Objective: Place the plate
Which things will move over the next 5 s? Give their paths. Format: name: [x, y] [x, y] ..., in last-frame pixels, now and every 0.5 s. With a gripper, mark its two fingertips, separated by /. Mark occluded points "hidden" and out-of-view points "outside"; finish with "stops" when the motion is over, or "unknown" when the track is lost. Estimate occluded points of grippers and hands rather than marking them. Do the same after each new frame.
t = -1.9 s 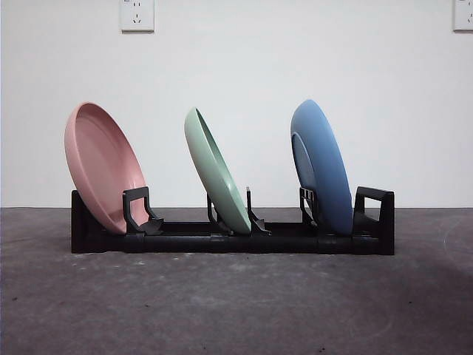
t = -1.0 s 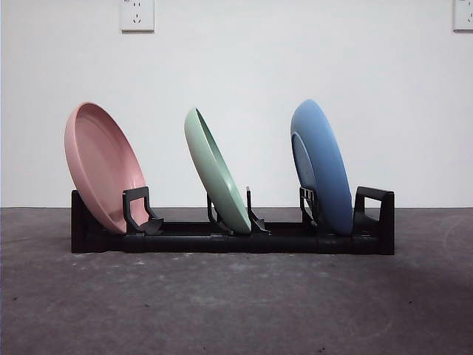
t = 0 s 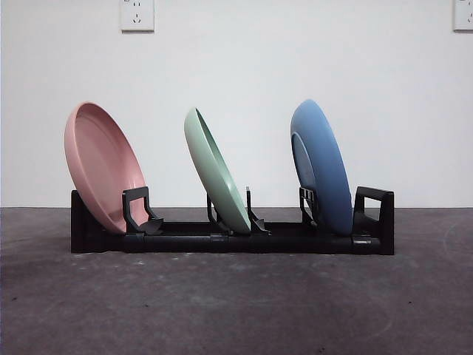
blue plate: [321, 167] [321, 167] [321, 167] [321, 167] [321, 167] [321, 167] [322, 167] [323, 150] [332, 56] [364, 30] [370, 53]
right gripper: outside outside [429, 0]/[452, 10] [412, 6]/[439, 41] [319, 31]/[356, 64] [294, 77]/[321, 99] [295, 102]/[310, 109] [298, 93]/[307, 92] outside outside [331, 16]/[337, 11]

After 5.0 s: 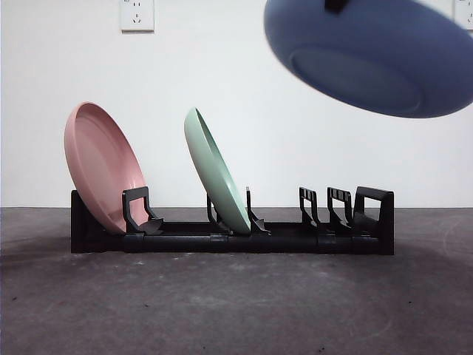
blue plate: [371, 50] [346, 120] [325, 213] [292, 272] [258, 276] [245, 288] stops
left gripper: outside outside outside outside outside outside outside outside [42, 44]/[97, 33] [66, 57]/[116, 62] [77, 96]/[113, 107]
right gripper: [333, 13]/[338, 7] [302, 103]/[309, 96] [274, 218]/[281, 209] [228, 297]/[237, 283] [196, 301]/[208, 286] [92, 319]/[146, 281] outside [419, 12]/[446, 16] [418, 12]/[445, 18] stops

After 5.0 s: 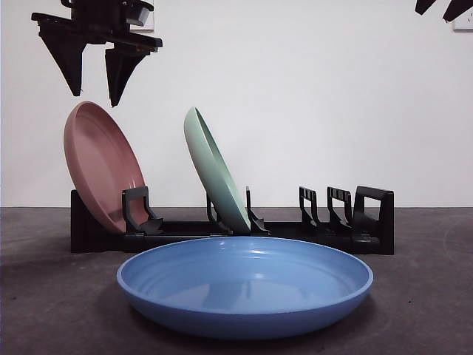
pink plate: [106, 169] [106, 169] [101, 167] [96, 134] [93, 75] hidden [152, 1] [134, 50] [160, 150] [217, 240] [242, 268]
left gripper: [77, 95]/[114, 106] [81, 111]/[106, 121] [81, 111]/[85, 116] [74, 81]/[77, 85] outside outside outside outside [68, 185]/[80, 177] [100, 231]/[109, 228] [117, 245]/[140, 241]

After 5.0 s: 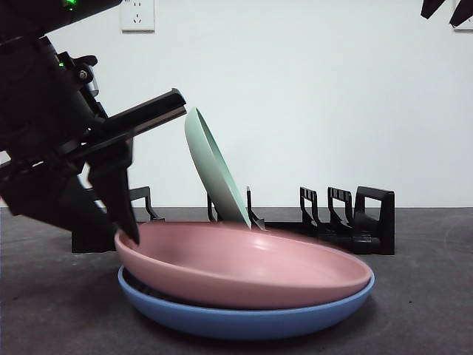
green plate: [217, 172] [217, 172] [217, 172] [217, 172] [217, 172] [217, 172] [216, 171] [198, 117] [203, 59] [198, 33] [244, 9]
left gripper: [118, 248]/[138, 245] [94, 185]/[171, 158] [0, 48]/[4, 27] outside outside outside outside outside outside outside outside
right gripper: [424, 18]/[452, 26] [402, 12]/[429, 22] [336, 1]/[364, 8] [242, 35]/[269, 52] [184, 70]/[209, 92] [177, 96]/[202, 113] [182, 107]/[196, 112] [169, 52]/[178, 52] outside outside outside

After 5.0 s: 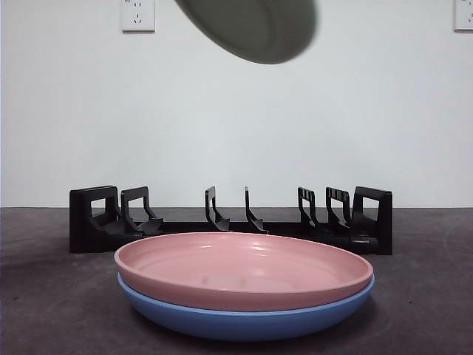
green plate: [242, 9] [271, 18] [233, 121] [222, 196] [224, 234] [237, 253] [243, 259] stops
right gripper: outside outside [154, 127]/[166, 118] [156, 173]/[167, 163] [157, 223]/[168, 213] [176, 255]/[186, 242] [151, 245]/[193, 215] [229, 144]/[274, 125] [351, 59]/[375, 58] [416, 67]/[420, 67] [415, 67]/[419, 67]

